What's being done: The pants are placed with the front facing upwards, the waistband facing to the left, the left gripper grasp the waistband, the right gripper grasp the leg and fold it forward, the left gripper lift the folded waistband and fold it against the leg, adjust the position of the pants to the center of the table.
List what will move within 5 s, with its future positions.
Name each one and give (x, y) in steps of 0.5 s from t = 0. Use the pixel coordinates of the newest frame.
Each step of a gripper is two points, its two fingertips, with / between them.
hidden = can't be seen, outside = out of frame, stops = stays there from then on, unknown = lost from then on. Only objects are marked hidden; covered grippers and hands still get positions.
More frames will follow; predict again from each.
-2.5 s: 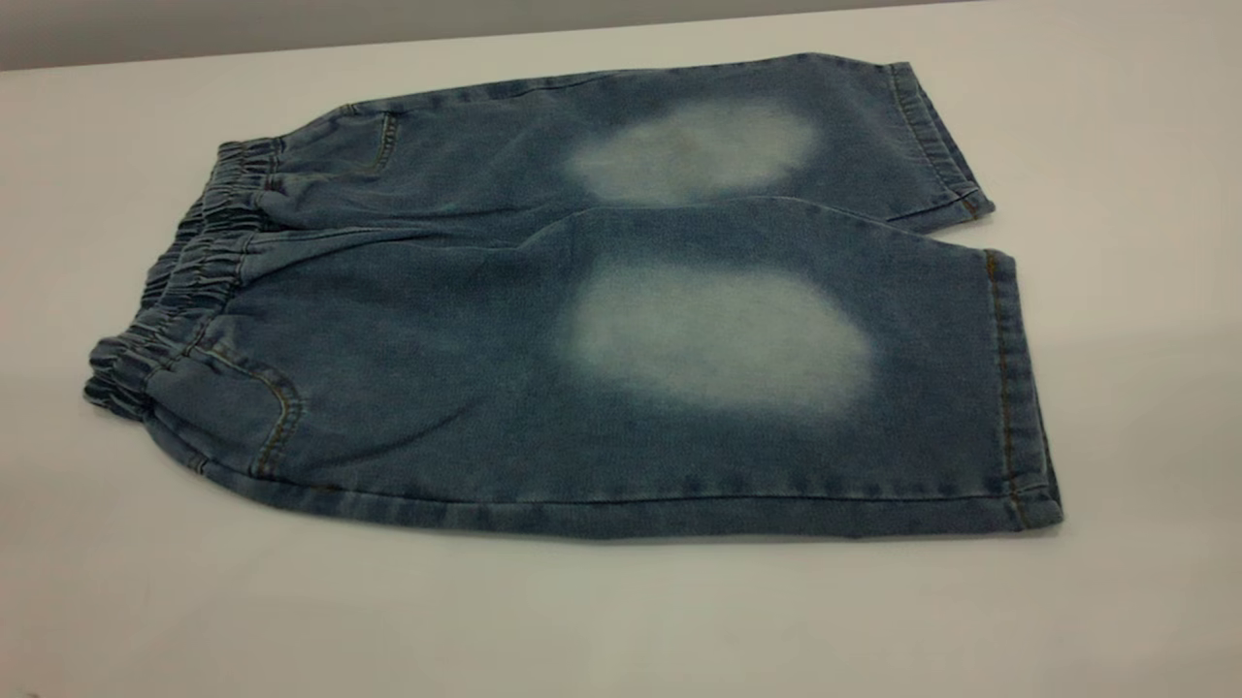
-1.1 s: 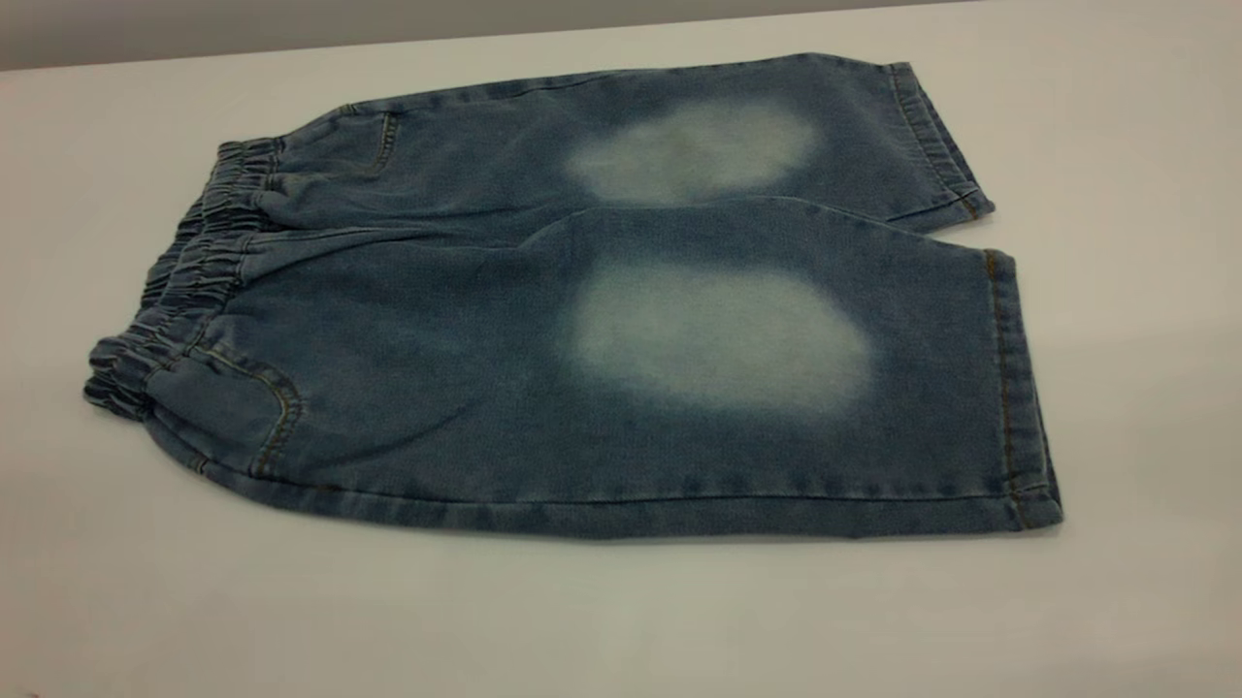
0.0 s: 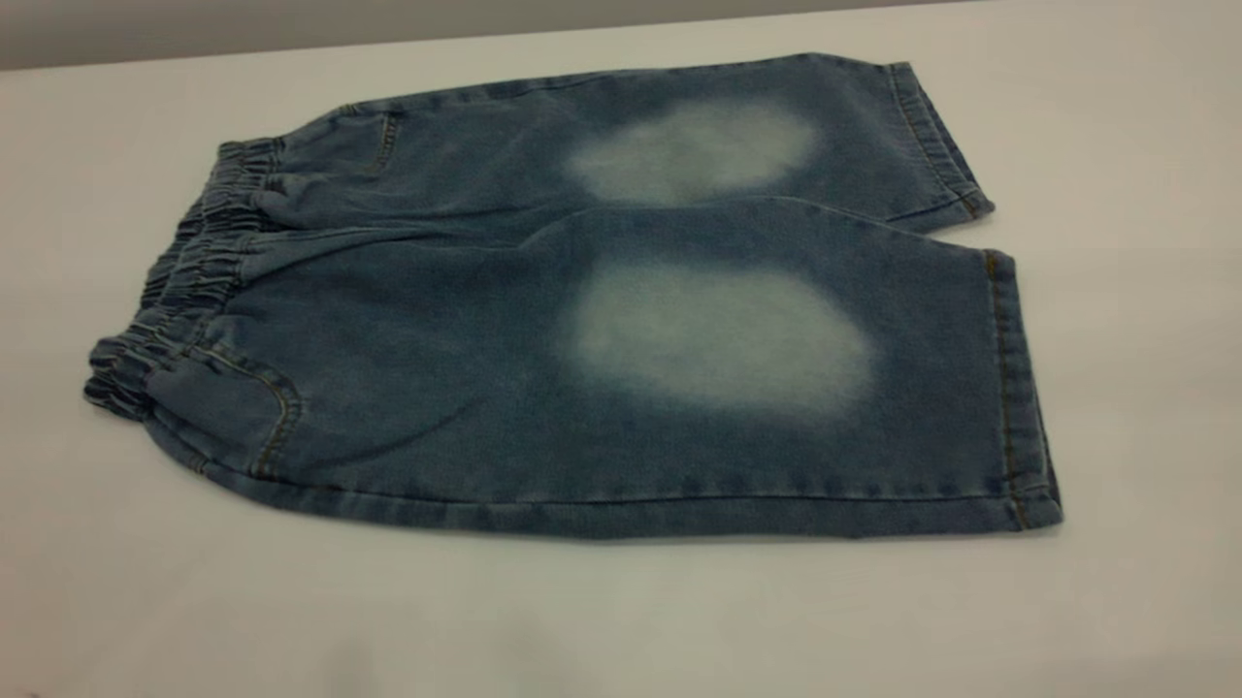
robot's left gripper: outside outside outside outside/(82, 303) (29, 361)/(125, 347) (14, 386)/(109, 370) (52, 409)/(140, 394) (83, 380)/(125, 373) (94, 352)/(100, 350) (94, 329)/(100, 328) (109, 317)/(115, 316)
robot's right gripper: outside outside outside outside outside outside outside outside outside (1192, 320)/outside (1091, 415)/(1177, 450)

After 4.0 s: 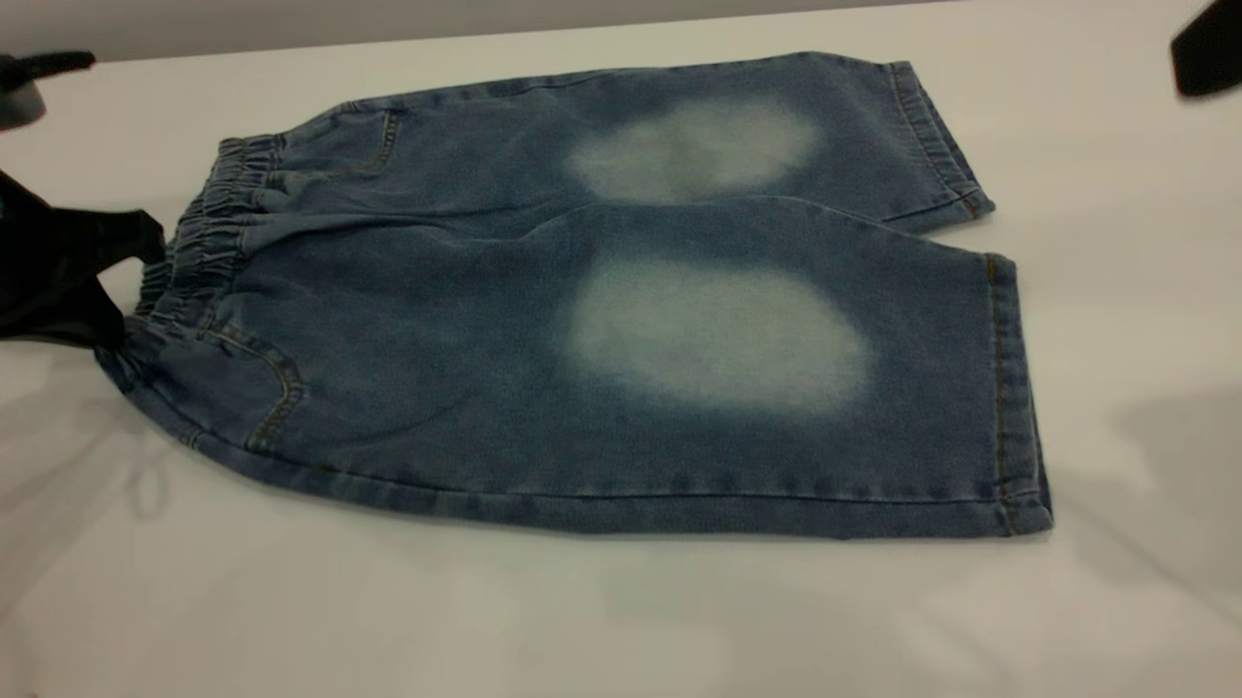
blue denim pants: (598, 301) (598, 299) (598, 299) (598, 299) (598, 299) (598, 299) (598, 299) (596, 299) (593, 296) (586, 292) (577, 283)
robot's left gripper: (92, 346)/(98, 345) (97, 325)/(103, 324) (109, 317)/(115, 316) (109, 317)/(115, 316) (109, 317)/(115, 316) (109, 315)/(115, 314) (110, 312)/(116, 311) (110, 312)/(116, 311) (110, 312)/(116, 311) (110, 313)/(116, 312) (111, 300)/(116, 299)
robot's right gripper: (1238, 109)/outside (1186, 328)/outside (1086, 425)/(1170, 459) (1027, 503)/(1102, 529) (1008, 513)/(1079, 538) (1005, 493)/(1078, 523) (1000, 491)/(1072, 521) (970, 524)/(1038, 565) (959, 510)/(1001, 537) (955, 482)/(958, 484) (934, 380)/(936, 382)

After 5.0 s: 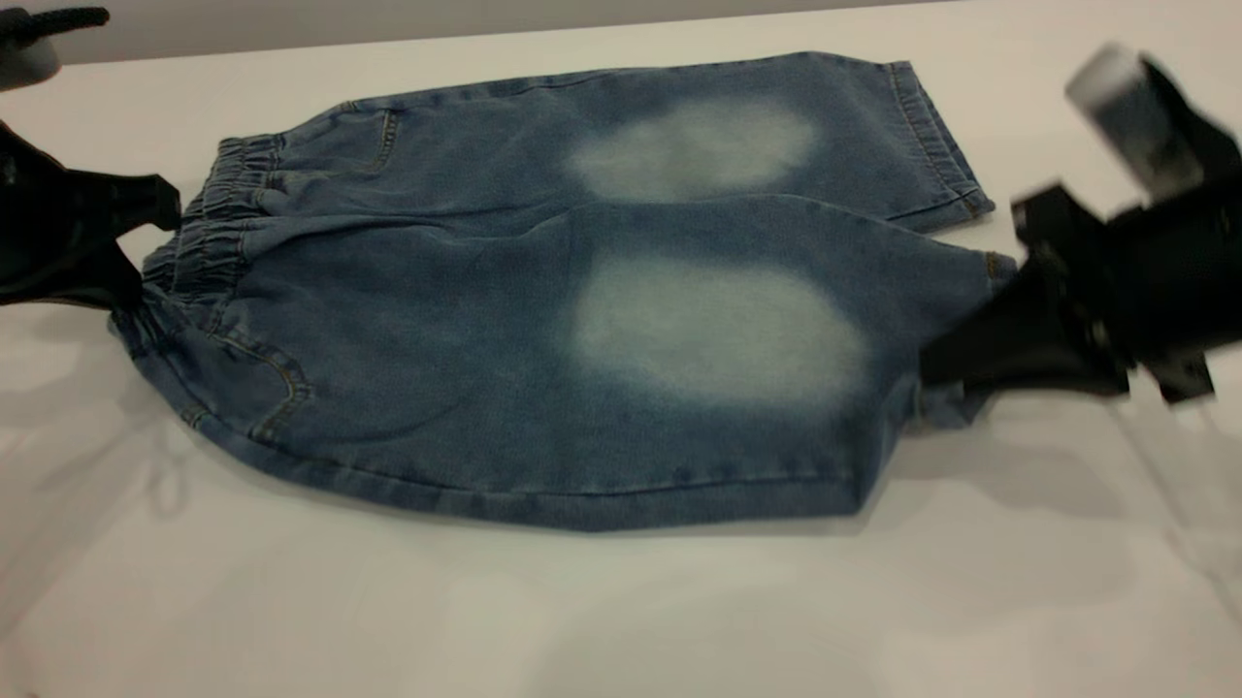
blue denim pants: (576, 287) (583, 236) (590, 185) (597, 134) (600, 123) (601, 118) (598, 121) (596, 124) (593, 128) stops
robot's left gripper: (111, 304)/(117, 303) (111, 182)/(117, 181) (140, 80)/(146, 79) outside outside outside outside outside outside outside (71, 126)/(146, 111)
robot's right gripper: (937, 401)/(938, 403) (905, 190)/(906, 191) (921, 13)/(922, 14) outside outside outside outside (960, 9)/(962, 10) (954, 11)/(987, 18) (930, 7)/(991, 22) (913, 7)/(972, 27)

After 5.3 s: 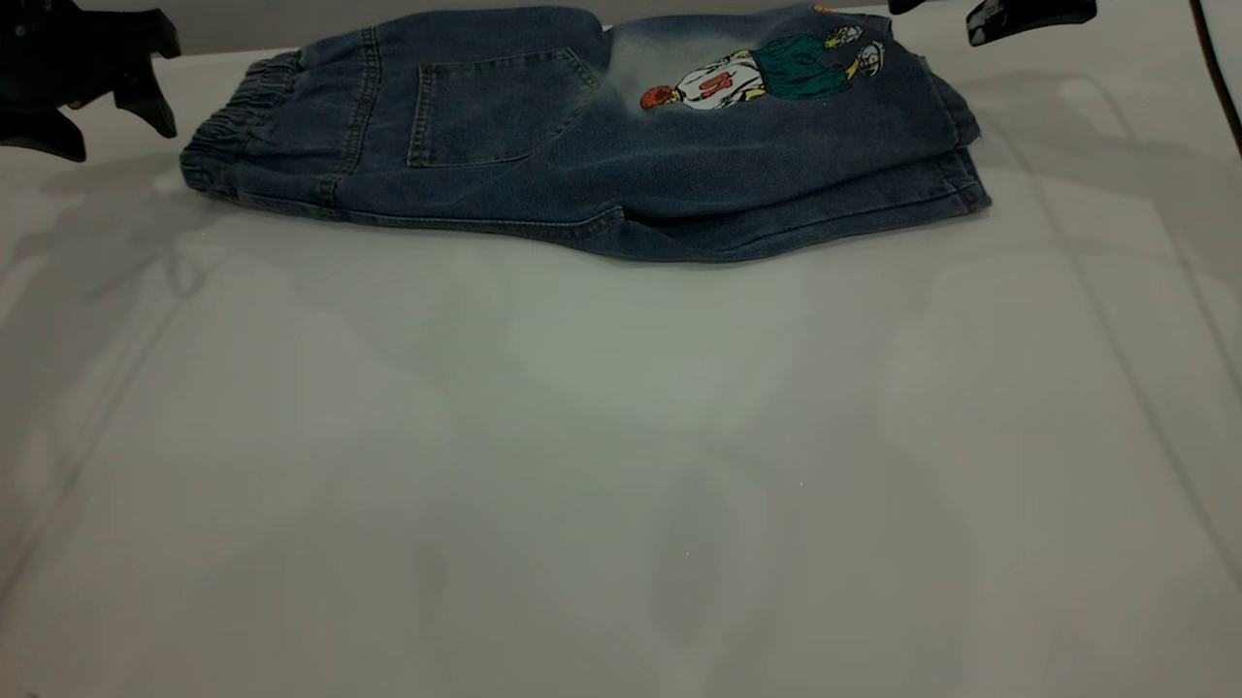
blue denim pants: (592, 136) (592, 136) (592, 136) (592, 136) (594, 136) (596, 136) (596, 136) (596, 136) (596, 136) (605, 134) (633, 131)
robot's left gripper: (79, 133)/(153, 115) (113, 43)/(171, 21) (108, 111)/(154, 81) (191, 130)/(230, 102) (223, 131)/(260, 104) (240, 117)/(244, 114) (243, 112)/(247, 109) (248, 114)/(252, 111) (249, 114)/(252, 111) (247, 94)/(251, 92) outside
robot's right gripper: (913, 1)/(972, 21) (911, 5)/(969, 27) (909, 8)/(967, 29) (910, 7)/(968, 29) (910, 9)/(966, 31) outside/(936, 12) outside (684, 52)/(747, 38) (733, 81)/(791, 48) (727, 141)/(782, 106) (730, 147)/(784, 113)

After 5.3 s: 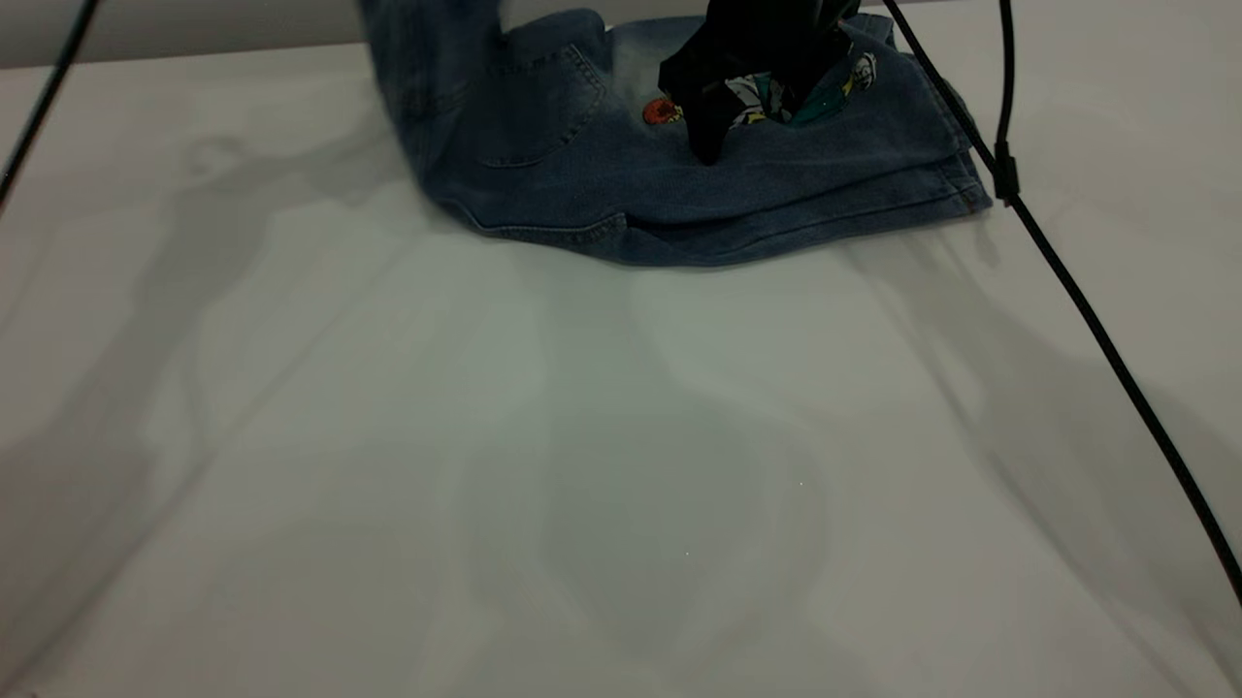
blue denim pants: (660, 128) (691, 128) (691, 128) (704, 127) (728, 125) (747, 125) (759, 128) (769, 132) stops
robot's right gripper: (730, 147)/(784, 113) (725, 66)/(784, 31) (862, 15)/outside (882, 98)/(944, 78) (879, 97)/(941, 77) (956, 14)/outside outside outside outside outside outside

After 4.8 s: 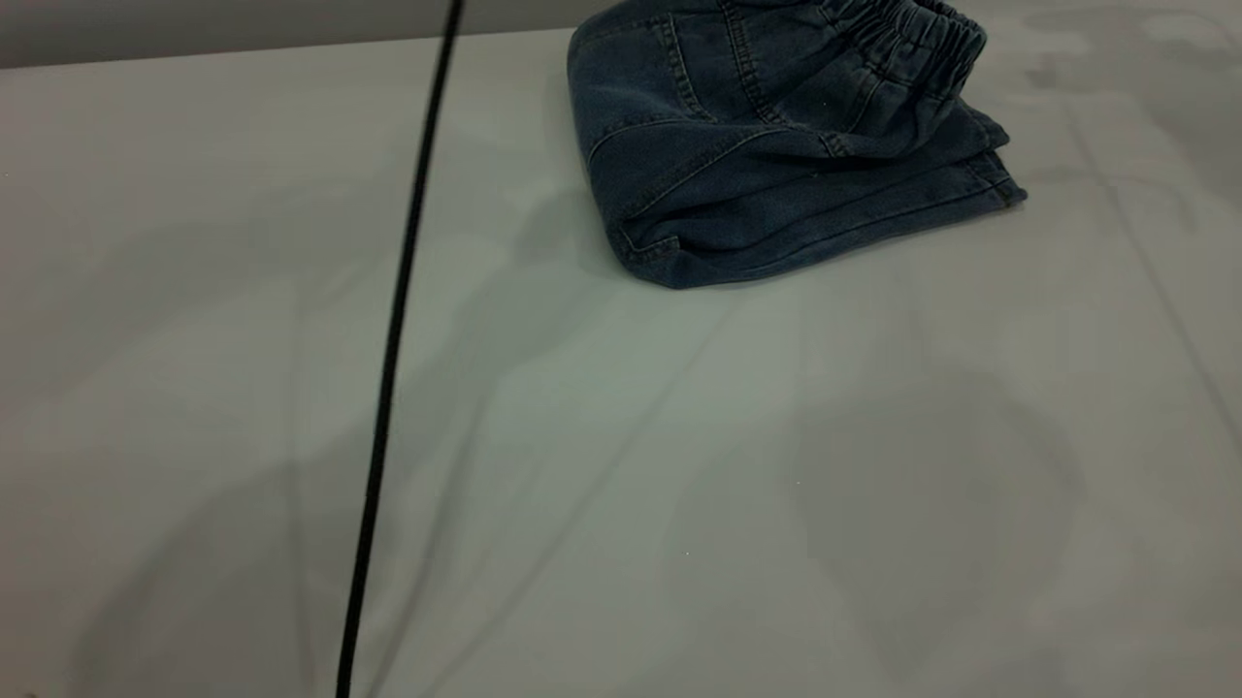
blue denim pants: (778, 134) (778, 134) (778, 135) (762, 157) (734, 193) (706, 229) (725, 230) (754, 223) (765, 221) stops
robot's left gripper: outside (741, 7)/(807, 25) (750, 50)/(813, 69) (744, 110)/(802, 132) (704, 171)/(754, 204) (624, 258)/(679, 289) (644, 271)/(714, 287) (719, 160)/(793, 171) outside outside outside

